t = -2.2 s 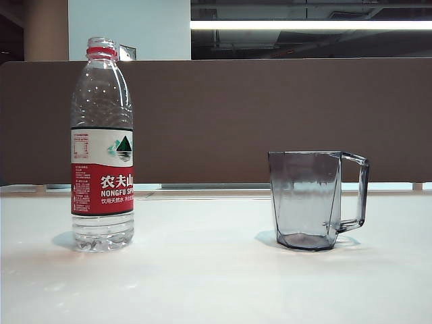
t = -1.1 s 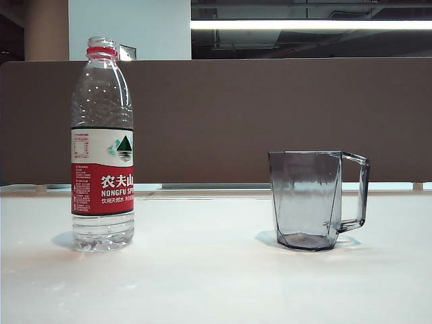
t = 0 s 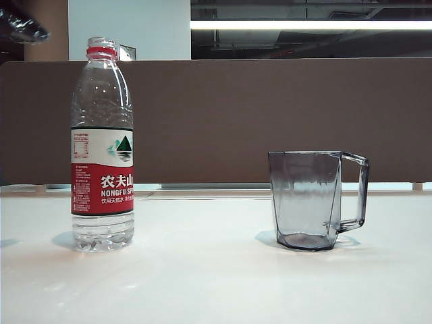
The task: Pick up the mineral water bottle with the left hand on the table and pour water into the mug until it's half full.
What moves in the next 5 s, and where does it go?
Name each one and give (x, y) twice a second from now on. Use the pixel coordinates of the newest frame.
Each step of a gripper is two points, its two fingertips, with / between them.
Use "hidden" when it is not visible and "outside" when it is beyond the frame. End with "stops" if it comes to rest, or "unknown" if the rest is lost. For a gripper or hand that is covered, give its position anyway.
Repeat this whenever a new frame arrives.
clear water bottle with red label: (102, 149) (102, 149) (102, 149) (102, 149) (102, 149) (102, 149) (102, 149) (102, 149) (102, 149) (103, 149) (123, 138)
robot's left gripper: (38, 40)/(45, 36) (21, 51)/(66, 28) (29, 88)/(70, 64) (51, 119)/(92, 100) (85, 151)/(122, 137) (100, 163)/(136, 152) (110, 161)/(145, 149) (111, 156)/(145, 144) (115, 154)/(144, 144) (119, 153)/(140, 146) (129, 151)/(150, 142)

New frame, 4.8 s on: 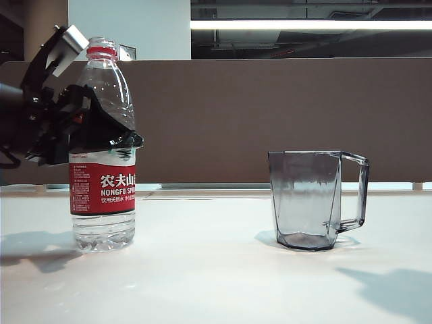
clear water bottle with red label: (103, 149) (149, 124) (167, 126) (180, 131) (213, 138) (210, 142) (217, 155) (219, 133) stops
robot's left gripper: (119, 153)/(140, 146) (160, 132)/(183, 123) (180, 125)/(200, 124) (189, 136)/(209, 142) (220, 142)/(236, 157) (217, 145)/(227, 165) (221, 157)/(227, 181) (223, 129)/(229, 153) (226, 127)/(228, 152) (226, 126)/(224, 152) (224, 126)/(222, 151)
robot's right gripper: outside outside (402, 3)/(402, 3) (413, 13)/(413, 13) stops

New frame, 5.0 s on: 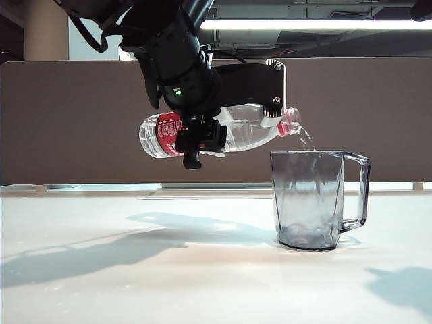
clear water bottle with red label: (219, 131) (218, 130) (218, 129) (217, 128) (216, 127) (216, 127) (217, 126) (221, 128) (224, 126) (176, 116) (118, 137)
robot's left gripper: (224, 126)/(222, 152) (225, 125)/(221, 151) (224, 125)/(221, 150) (224, 124)/(221, 150) (223, 123)/(219, 148) (223, 122)/(219, 147) (222, 122)/(222, 147) (225, 126)/(229, 150) (229, 130)/(245, 146) (192, 121)/(210, 126) (125, 137)/(145, 137)

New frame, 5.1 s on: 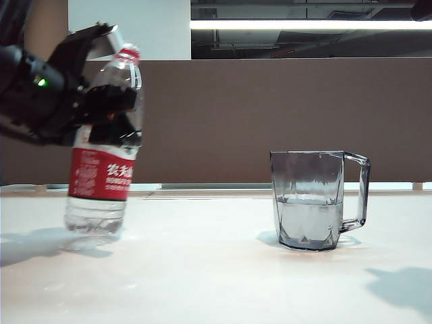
clear water bottle with red label: (106, 143) (92, 148) (89, 149) stops
robot's left gripper: (115, 144)/(136, 143) (95, 146)/(118, 145) (94, 151)/(123, 149) (83, 149)/(135, 148) (68, 142)/(121, 145) (47, 133)/(101, 136) (17, 118)/(52, 118) outside outside outside outside
robot's right gripper: (414, 14)/(414, 14) (414, 14)/(414, 14) (414, 14)/(414, 14) (414, 14)/(414, 14) (414, 14)/(414, 14) (414, 14)/(414, 14) (414, 14)/(414, 14) (418, 18)/(418, 18) outside outside outside

